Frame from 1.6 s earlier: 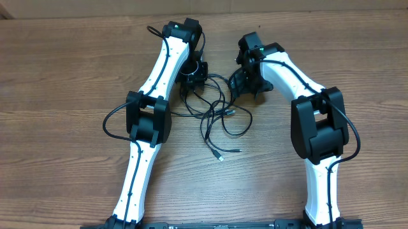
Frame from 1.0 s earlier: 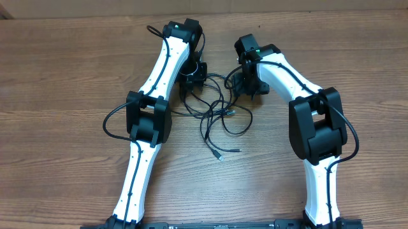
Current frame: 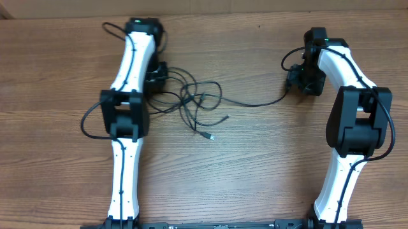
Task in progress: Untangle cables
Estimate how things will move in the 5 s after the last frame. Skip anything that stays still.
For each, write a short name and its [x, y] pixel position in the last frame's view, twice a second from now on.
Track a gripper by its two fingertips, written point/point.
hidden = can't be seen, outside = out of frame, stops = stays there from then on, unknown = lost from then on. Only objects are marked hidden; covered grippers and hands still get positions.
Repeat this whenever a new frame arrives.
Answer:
black cable with silver plug: [207, 99] [203, 95] [199, 92] stops
robot's left gripper: [149, 92]/[158, 90] [151, 87]/[159, 85] [149, 62]/[158, 59] [175, 85]/[185, 83] [180, 90]/[180, 90] [176, 55]/[176, 55] [169, 62]/[186, 60] [169, 80]/[188, 77] [172, 82]/[182, 80] [176, 82]/[182, 80] [177, 82]/[183, 81]
robot's right gripper: [290, 89]/[307, 95] [293, 89]/[310, 96] [283, 73]/[304, 84] [277, 79]/[298, 92] [278, 81]/[296, 91] [272, 79]/[288, 89] [264, 74]/[283, 89] stops

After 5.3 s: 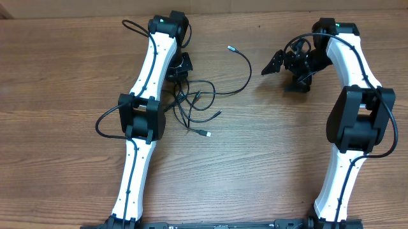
short black USB cable: [163, 94] [163, 94] [163, 94] [163, 94] [163, 94] [163, 94] [164, 92] [161, 72] [158, 57] [150, 49] [156, 51]
black cable with silver plug: [196, 91] [196, 91] [196, 91] [196, 91] [196, 91] [196, 91] [194, 91] [185, 75] [183, 86] [183, 92] [183, 94]
black USB cable: [189, 103] [189, 103] [189, 103] [189, 103] [189, 103] [189, 103] [187, 103] [182, 84] [175, 74] [179, 76] [182, 79]
robot's left gripper: [177, 82]/[182, 80] [176, 82]/[180, 81] [176, 82]/[180, 81] [176, 82]/[180, 81] [177, 82]/[181, 81] [177, 83]/[180, 82] [176, 81]/[176, 80] [172, 34]/[173, 34] [155, 13]/[156, 13] [155, 16]/[155, 16] [162, 3]/[162, 3]

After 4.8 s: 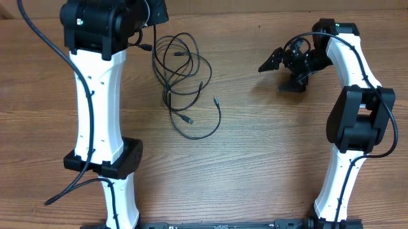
short black USB cable: [145, 46] [176, 62] [206, 78] [222, 87] [222, 87] [222, 87] [222, 87] [224, 88] [231, 91] [235, 94] [236, 101]
robot's left gripper: [153, 6]/[153, 6] [197, 15]/[197, 15] [234, 47]/[247, 44] [200, 48]/[229, 42] [138, 54]/[166, 41] stops
robot's right gripper: [261, 71]/[278, 87] [269, 75]/[290, 90] [301, 79]/[323, 98] [282, 79]/[304, 95] [238, 72]/[262, 83] [223, 72]/[249, 77] [223, 74]/[249, 79] [230, 85]/[248, 87] [241, 89]/[258, 89] [244, 96]/[269, 90] [248, 98]/[253, 98]

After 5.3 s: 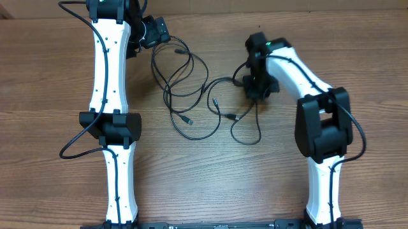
short black USB cable: [237, 106] [278, 80] [303, 83] [306, 93] [306, 94] [306, 94] [306, 94] [306, 94] [299, 97] [292, 109] [345, 76]
robot's right gripper: [255, 98]/[255, 98] [300, 33]/[300, 33] [367, 38]/[370, 40] [341, 50]/[370, 69] [326, 69]/[349, 84] [317, 79]/[335, 91] [315, 90]/[328, 98] [317, 92]/[330, 100] [308, 98]/[317, 101] [310, 105]/[310, 105] [368, 60]/[368, 60]

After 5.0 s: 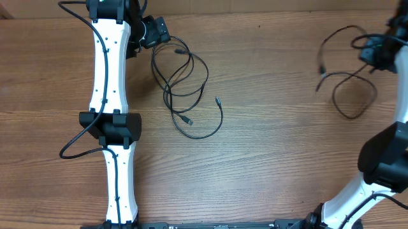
short black USB cable: [349, 73] [368, 86] [367, 92] stops
robot's left gripper: [138, 54]/[166, 41] [138, 54]/[167, 41] [138, 54]/[166, 41] [138, 54]/[166, 41] [138, 54]/[166, 41] [138, 51]/[167, 38] [159, 56]/[162, 55] [168, 82]/[186, 81] [167, 84]/[187, 84] [168, 83]/[180, 83] [168, 84]/[179, 84]
robot's right gripper: [372, 61]/[372, 61] [394, 69]/[394, 69] [380, 67]/[401, 79] [358, 62]/[376, 77] [326, 61]/[346, 78] [277, 62]/[300, 72] [240, 66]/[264, 71] [237, 70]/[262, 75] stops

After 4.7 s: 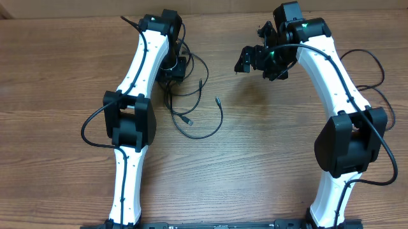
black cable with silver plug: [183, 94] [187, 92] [187, 73] [185, 58] [184, 47] [177, 38] [163, 36] [193, 25] [227, 24] [245, 41] [242, 60]
black USB cable: [181, 79] [182, 79] [173, 67] [169, 55] stops
robot's left gripper: [168, 83]/[180, 83] [173, 88]/[174, 88] [168, 43]/[168, 43] outside outside outside outside outside outside outside [235, 31]/[235, 31]
robot's right gripper: [237, 70]/[262, 75] [237, 70]/[262, 75] [231, 69]/[254, 75] [230, 68]/[253, 75] [230, 65]/[253, 71] [233, 64]/[258, 70] [235, 62]/[260, 67] [262, 57]/[289, 66] [293, 58]/[320, 72] [302, 58]/[328, 73] [302, 59]/[328, 74]

